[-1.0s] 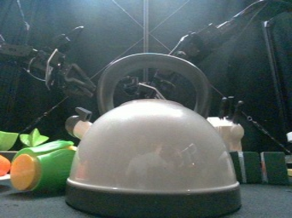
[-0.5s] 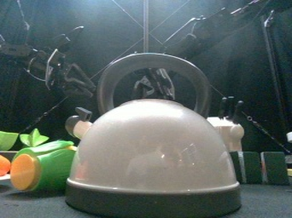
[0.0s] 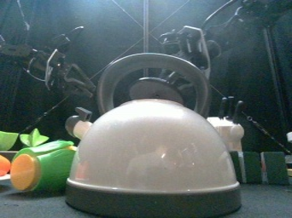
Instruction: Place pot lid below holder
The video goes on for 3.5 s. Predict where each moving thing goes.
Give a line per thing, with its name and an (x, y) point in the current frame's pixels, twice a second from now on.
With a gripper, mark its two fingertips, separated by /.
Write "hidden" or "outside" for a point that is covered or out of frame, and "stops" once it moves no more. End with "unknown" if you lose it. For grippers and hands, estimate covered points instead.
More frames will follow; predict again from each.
round dark pot lid: (156, 94) (178, 75) (191, 67) (203, 67) (214, 68) (228, 90) (242, 111) (252, 129)
right gripper: (157, 86)/(164, 90) (180, 67)/(186, 71) (192, 59)/(199, 62) (202, 58)/(210, 62) (213, 58)/(220, 61) (226, 80)/(234, 82) (239, 102)/(248, 103) (250, 119)/(259, 120)

